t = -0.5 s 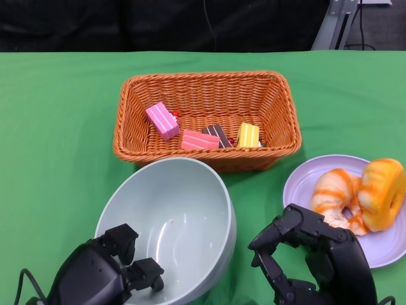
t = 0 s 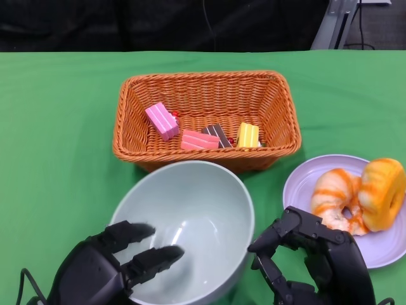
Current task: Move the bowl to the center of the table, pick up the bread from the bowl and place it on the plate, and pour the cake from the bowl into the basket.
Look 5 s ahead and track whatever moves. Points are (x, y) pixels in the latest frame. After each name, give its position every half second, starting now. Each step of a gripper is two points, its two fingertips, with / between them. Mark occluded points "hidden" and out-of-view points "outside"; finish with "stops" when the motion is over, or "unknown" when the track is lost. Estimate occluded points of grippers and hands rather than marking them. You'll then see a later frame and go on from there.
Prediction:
pale blue bowl: (182, 234) (189, 232) (195, 230) (199, 230) (197, 232) (195, 232) (194, 233) (192, 234) (186, 229) (181, 226) (180, 234)
left gripper: (143, 296)/(182, 252) (148, 292)/(177, 229) (153, 288)/(173, 207) (153, 282)/(168, 191) (147, 273)/(163, 185) (131, 259)/(144, 173) (112, 244)/(121, 161) (93, 229)/(99, 148) (89, 206)/(107, 171) (91, 188)/(115, 193) (112, 194)/(124, 208)
right gripper: (258, 255)/(249, 250) (258, 256)/(248, 250) (258, 256)/(248, 251) (257, 257)/(248, 252) (257, 256)/(247, 252) (257, 256)/(248, 252) (257, 257)/(248, 252) (257, 257)/(248, 253) (248, 253)/(239, 248) (243, 248)/(232, 242) (249, 241)/(240, 235)

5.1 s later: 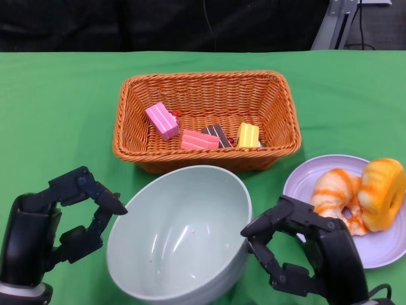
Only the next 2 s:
pale blue bowl: (180, 236) (193, 240) (204, 243) stops
left gripper: (117, 196)/(126, 212) (133, 213)/(145, 227) (146, 227)/(162, 239) (153, 228)/(167, 240) (157, 229)/(171, 240)
right gripper: (250, 240)/(242, 233) (252, 232)/(243, 225) (253, 227)/(244, 220) (251, 230)/(241, 223) (249, 231)/(239, 226)

